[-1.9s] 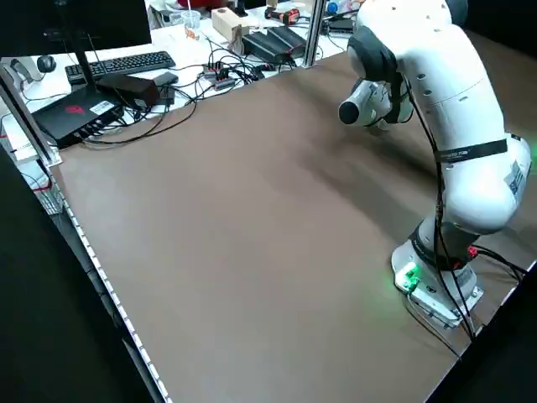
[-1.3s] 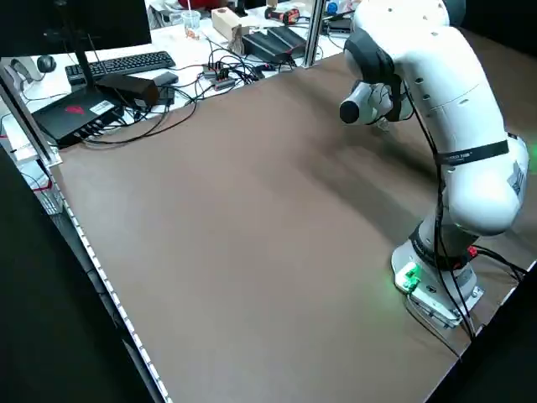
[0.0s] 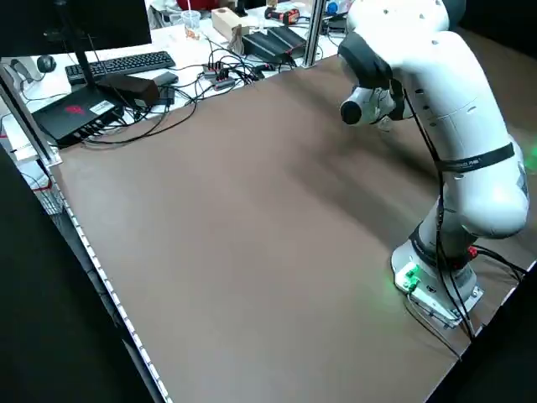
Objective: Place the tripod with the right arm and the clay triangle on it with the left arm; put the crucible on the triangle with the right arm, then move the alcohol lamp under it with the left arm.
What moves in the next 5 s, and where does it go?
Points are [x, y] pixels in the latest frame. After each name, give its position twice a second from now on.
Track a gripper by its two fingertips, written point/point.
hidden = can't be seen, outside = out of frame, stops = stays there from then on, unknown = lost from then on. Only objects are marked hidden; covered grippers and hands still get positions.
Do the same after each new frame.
black two-finger gripper: [403, 97]/[422, 110] [393, 95]/[412, 108] [383, 95]/[401, 109] [372, 98]/[391, 112] [362, 102]/[380, 116] [362, 105]/[381, 118] [365, 107]/[385, 121] [369, 110]/[389, 123] [372, 112]/[390, 122] stops

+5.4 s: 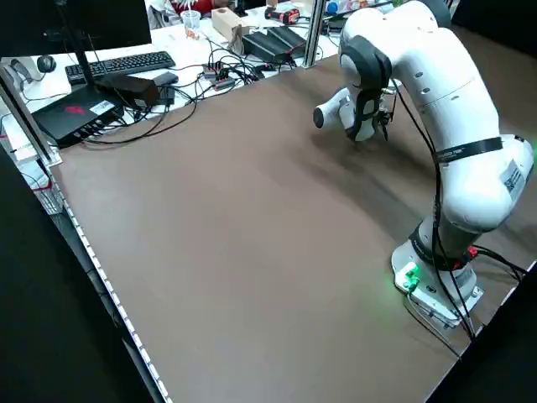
black two-finger gripper: [373, 108]/[390, 117] [375, 107]/[392, 115] [374, 107]/[391, 115] [373, 107]/[391, 116] [370, 105]/[390, 115] [368, 104]/[389, 115] [365, 102]/[388, 114] [350, 102]/[374, 112] [336, 101]/[360, 111] [323, 102]/[347, 108] [311, 105]/[336, 104]

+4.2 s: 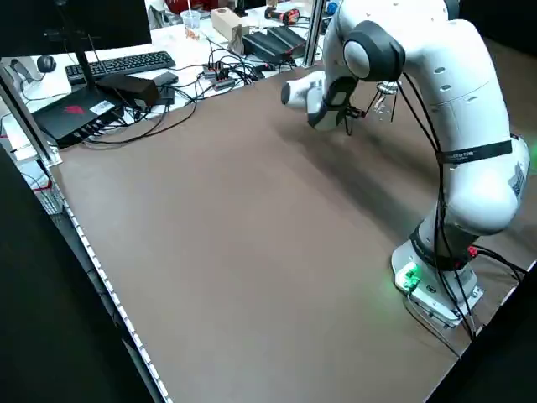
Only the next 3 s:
black two-finger gripper: [330, 101]/[354, 110] [318, 103]/[343, 106] [306, 105]/[331, 102] [302, 72]/[331, 68] [300, 34]/[333, 29] [302, 30]/[334, 25] [304, 27]/[334, 22]

